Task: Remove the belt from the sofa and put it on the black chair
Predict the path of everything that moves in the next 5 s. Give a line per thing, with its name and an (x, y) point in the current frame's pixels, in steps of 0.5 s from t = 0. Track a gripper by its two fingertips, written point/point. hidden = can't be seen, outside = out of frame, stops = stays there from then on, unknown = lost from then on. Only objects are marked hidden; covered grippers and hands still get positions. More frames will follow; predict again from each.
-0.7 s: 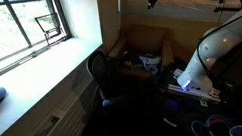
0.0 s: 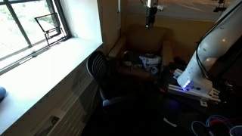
gripper: (151, 28)/(148, 30) (152, 37)/(148, 39) (150, 40)/(148, 44) (148, 44)/(144, 48) (148, 46)/(145, 50) (148, 48)/(145, 52) (147, 50)/(145, 54) (148, 52)/(147, 56) (151, 55)/(151, 57) (150, 56)/(150, 58) (149, 57)/(149, 57)

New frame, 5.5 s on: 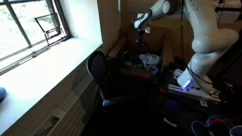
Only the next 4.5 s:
dark brown belt: (137, 49) (135, 42) (133, 36) (134, 33) (137, 39) (135, 51) (127, 63) (115, 66) (112, 73) (116, 82)
gripper: (141, 43)/(141, 43) (137, 41)/(137, 41) (137, 28)/(137, 28) (143, 17)/(143, 17) (147, 18)/(147, 18) (144, 38)/(144, 38) (141, 52)/(141, 52) (123, 54)/(123, 54) (113, 55)/(115, 58) (128, 54)/(133, 58)

